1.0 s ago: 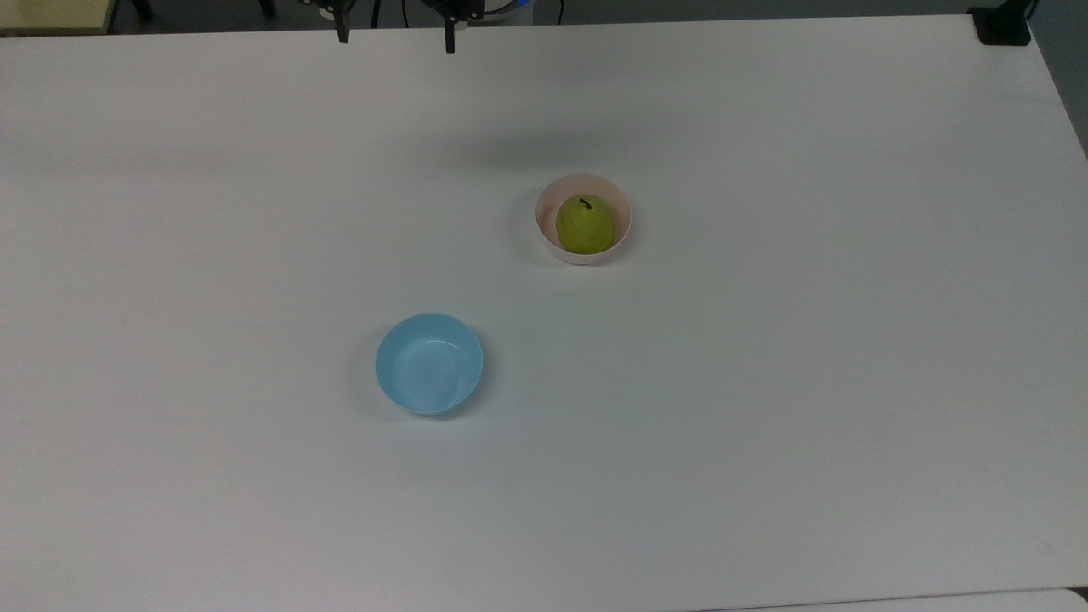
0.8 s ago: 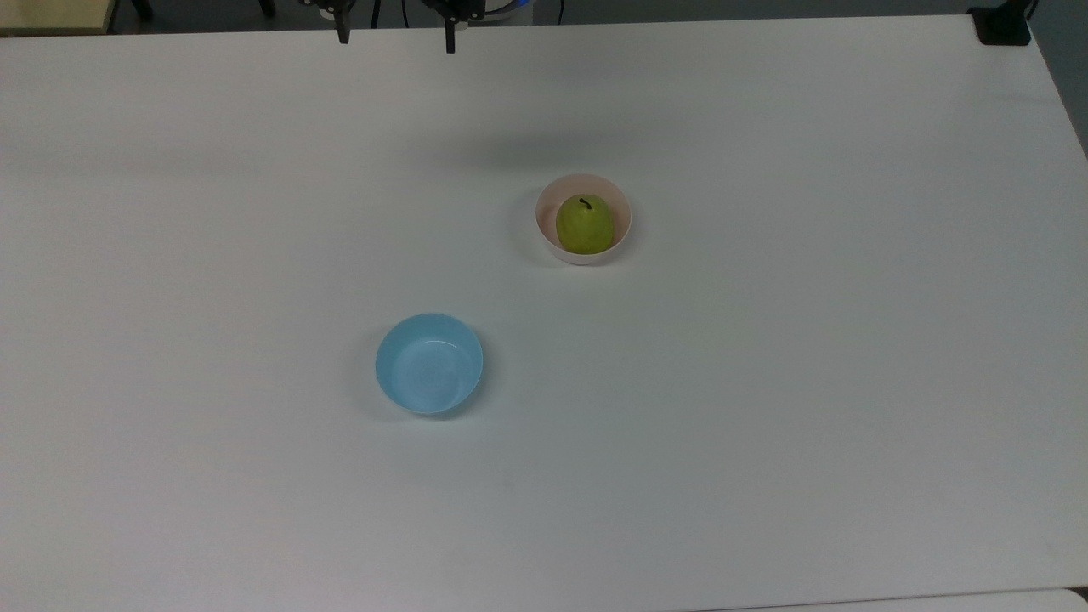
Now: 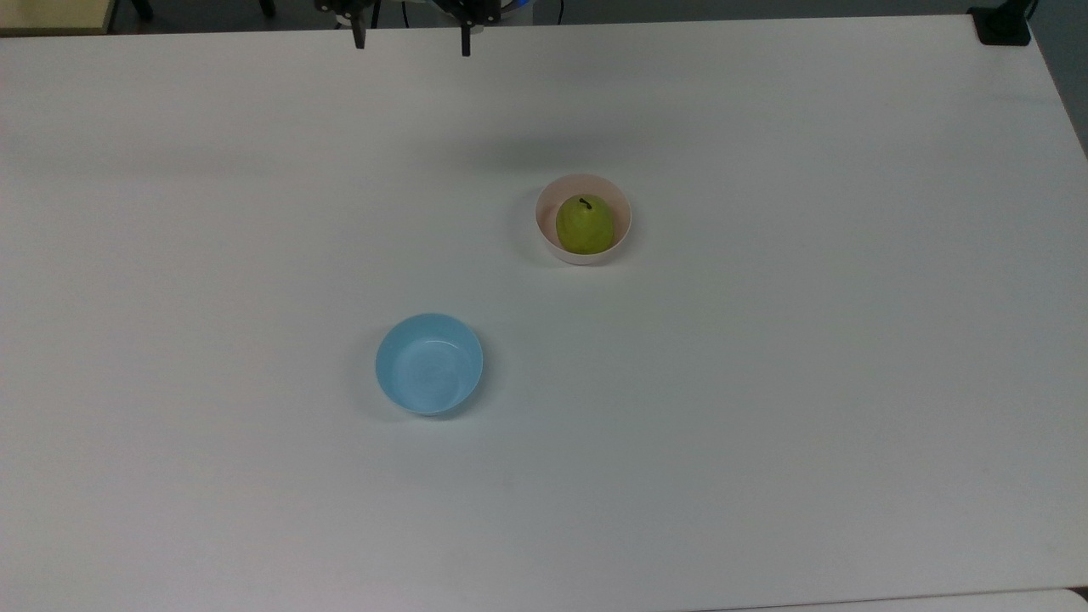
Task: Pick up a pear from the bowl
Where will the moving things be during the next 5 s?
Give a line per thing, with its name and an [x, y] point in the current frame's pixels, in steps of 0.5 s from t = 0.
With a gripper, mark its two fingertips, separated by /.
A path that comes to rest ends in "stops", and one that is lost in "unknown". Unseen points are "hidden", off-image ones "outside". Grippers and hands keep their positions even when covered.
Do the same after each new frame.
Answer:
green pear: [585, 224] [585, 224] [585, 224] [585, 224] [585, 224] [585, 224] [588, 226] [593, 223] [591, 194] [525, 172] [407, 189]
gripper: [371, 57]/[464, 59] [462, 61]/[553, 52] [530, 82]/[615, 65] [541, 162]/[617, 145] [545, 196]/[614, 180] [563, 218]/[624, 202] [575, 231]/[621, 218] [577, 230]/[620, 218] [578, 192]/[626, 181] [515, 172]/[566, 165] [370, 184]/[422, 181]

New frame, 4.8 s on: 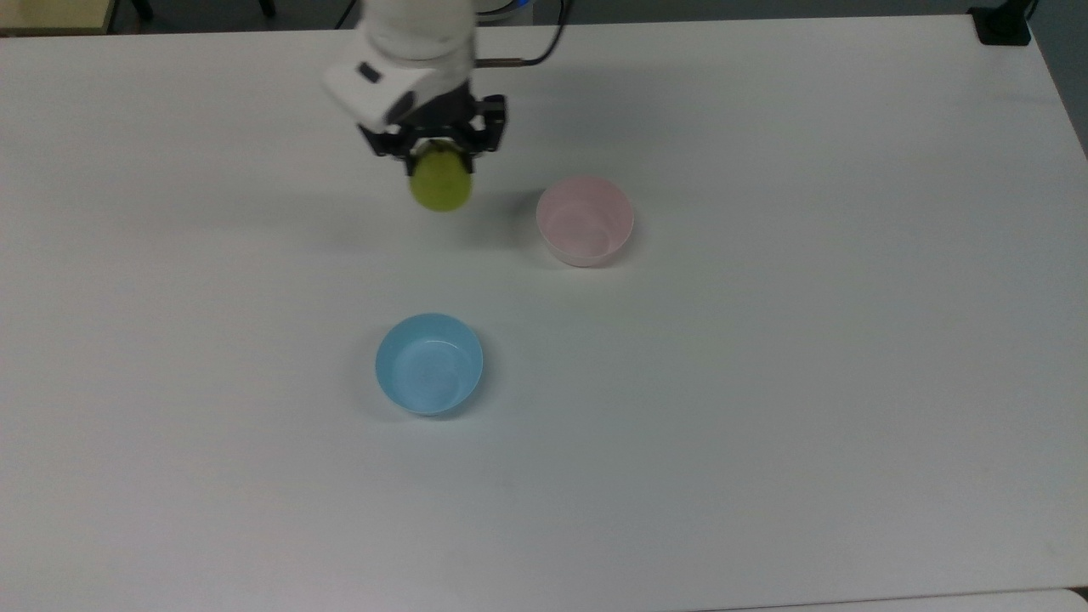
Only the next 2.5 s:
green pear: [440, 179] [365, 207] [360, 240] stops
gripper: [418, 181]/[470, 176] [346, 215]/[395, 214] [345, 246]/[392, 245] [323, 232]/[397, 232] [348, 155]/[433, 156] [418, 87]/[511, 84]

